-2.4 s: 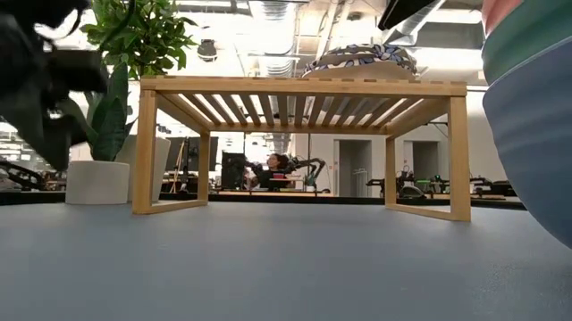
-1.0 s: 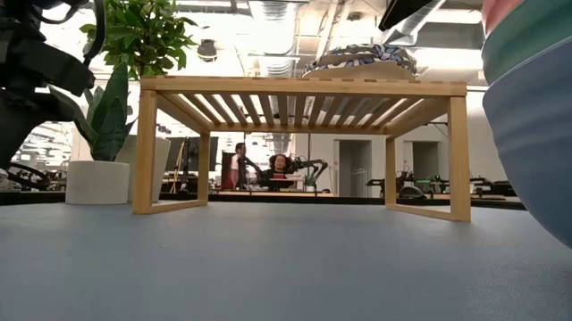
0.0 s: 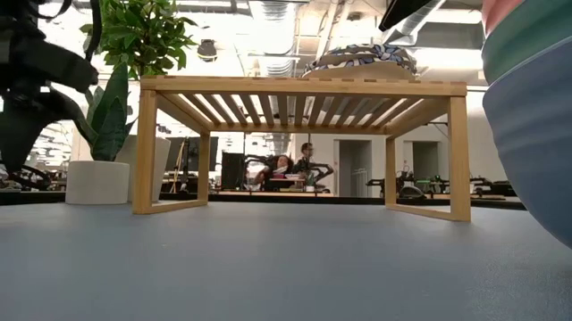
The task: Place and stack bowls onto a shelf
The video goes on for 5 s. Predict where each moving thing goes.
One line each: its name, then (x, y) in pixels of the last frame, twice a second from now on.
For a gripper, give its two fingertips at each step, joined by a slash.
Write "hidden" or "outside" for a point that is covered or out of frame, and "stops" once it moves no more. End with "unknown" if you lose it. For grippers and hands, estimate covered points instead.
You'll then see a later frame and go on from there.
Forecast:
blue floral patterned bowl: hidden hidden hidden hidden (68, 23) hidden hidden (245, 2) (258, 2) (262, 1) (263, 1)
robot's left gripper: (9, 171)/outside outside outside outside (8, 106)/(8, 106) outside outside outside outside stops
robot's right gripper: (380, 39)/(376, 41) (380, 39)/(376, 41) (380, 39)/(376, 41) (380, 39)/(376, 41) (379, 38)/(377, 42) (365, 24)/(365, 31) outside outside outside outside outside

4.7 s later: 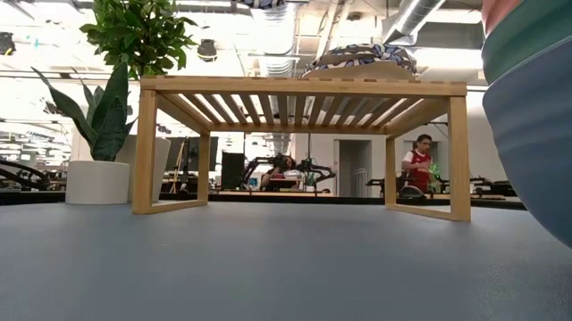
blue floral patterned bowl: (263, 1) (264, 1) (271, 2) (280, 4) (327, 2) (379, 4) (370, 27) (360, 51) (359, 57) stops
robot's right gripper: outside outside outside outside outside (390, 15)/(390, 16) (380, 59)/(380, 60) (377, 77)/(377, 77) (375, 72)/(380, 79) (394, 29)/(401, 47) outside/(461, 12)

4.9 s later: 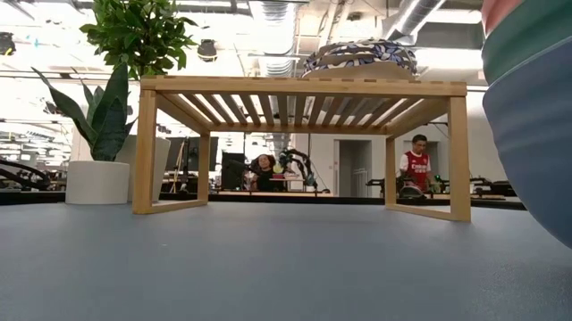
pink ribbed bowl: hidden hidden hidden hidden hidden hidden hidden hidden (268, 17) (246, 50) (251, 66)
red ribbed bowl: (529, 36) (529, 36) (529, 36) (527, 38) (523, 41) stops
blue ribbed bowl: (535, 139) (535, 139) (535, 139) (533, 141) (530, 145) stops
robot's right gripper: outside/(452, 10) (492, 41)/(466, 64) outside/(488, 43) (555, 71)/(502, 99) (528, 76)/(515, 83) (518, 25)/(515, 28) outside outside (270, 32)/(270, 33) (252, 69)/(252, 70) (258, 78)/(259, 79)

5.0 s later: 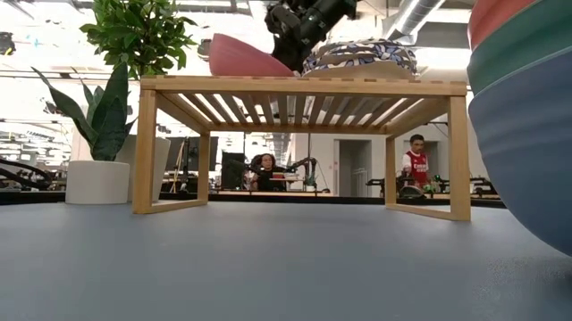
robot's right gripper: (258, 78)/(259, 79) (256, 75)/(259, 79) (260, 51)/(265, 63) (338, 9)/(338, 29) outside (550, 18)/(524, 36) (546, 68)/(507, 84) outside/(490, 2) (514, 12)/(493, 47) (545, 88)/(505, 113) (548, 95)/(506, 119)

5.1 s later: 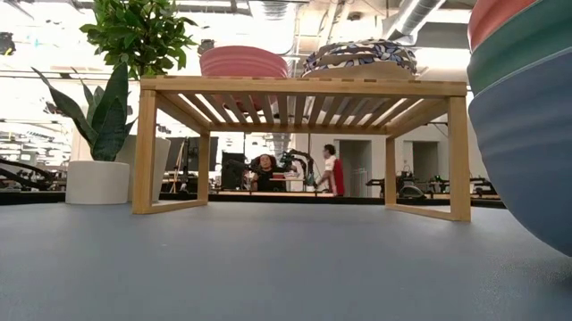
red ribbed bowl: (522, 43) (521, 44) (519, 46) (517, 46) (512, 42) (508, 37) (504, 18) hidden hidden (256, 21) (256, 43)
green ribbed bowl: (527, 92) (526, 93) (525, 95) (522, 99) (516, 105) (509, 111) (502, 118) stops
blue ribbed bowl: (528, 147) (527, 148) (526, 150) (523, 154) (516, 161) (509, 169) (502, 167) stops
robot's right gripper: (551, 101)/(508, 124) (546, 135)/(517, 146) (535, 133)/(524, 138) (529, 124)/(502, 137) (510, 124)/(502, 128) (495, 78)/(493, 80) (467, 26)/(465, 27) outside (284, 4)/(284, 5) (262, 38)/(262, 39) (261, 59)/(262, 60)

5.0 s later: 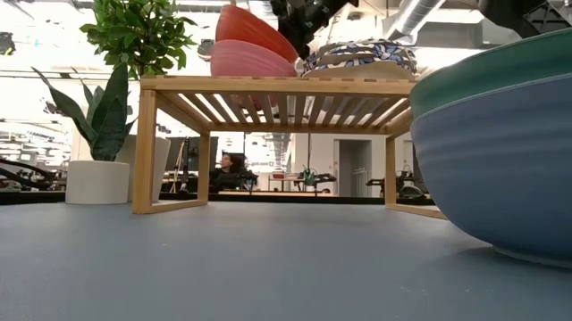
pink ribbed bowl: (253, 69) (242, 70) stops
red ribbed bowl: (256, 43) (245, 70) (245, 70) (242, 67) (240, 63) (242, 62) stops
robot's right gripper: (261, 59)/(262, 60) (261, 51)/(263, 58) outside/(261, 8) (252, 60)/(252, 68) (236, 18)/(236, 26) (218, 39)/(220, 45) (300, 6)/(299, 17) outside (525, 29)/(512, 45) (465, 95)/(455, 109) (485, 129)/(470, 139)

